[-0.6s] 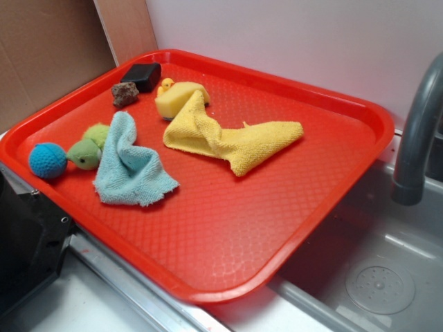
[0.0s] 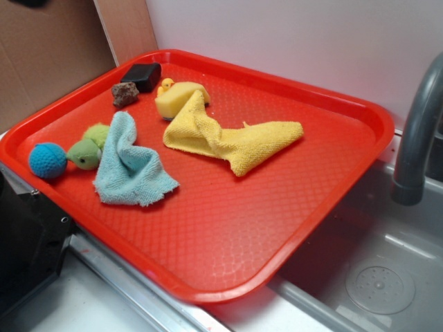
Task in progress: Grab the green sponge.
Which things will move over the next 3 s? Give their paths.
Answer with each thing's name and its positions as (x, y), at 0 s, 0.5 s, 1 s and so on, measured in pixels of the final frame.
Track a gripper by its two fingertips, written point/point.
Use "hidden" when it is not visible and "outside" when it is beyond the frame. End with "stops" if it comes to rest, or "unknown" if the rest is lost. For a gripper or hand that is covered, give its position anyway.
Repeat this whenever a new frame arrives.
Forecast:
yellow sponge with green underside: (181, 101) (181, 101) (181, 101) (185, 102) (190, 102) (158, 60) (138, 35)
yellow cloth: (228, 137) (228, 137) (228, 137) (230, 139) (234, 142) (202, 124) (183, 113)
yellow rubber duck: (167, 89) (167, 89) (167, 89) hidden hidden hidden (176, 83)
robot's right gripper: outside/(46, 5) (92, 35)/(134, 42) (148, 77)/(184, 86) (156, 95)/(190, 104) (180, 109)/(207, 120) (174, 94)/(191, 100) (103, 14)/(122, 17)

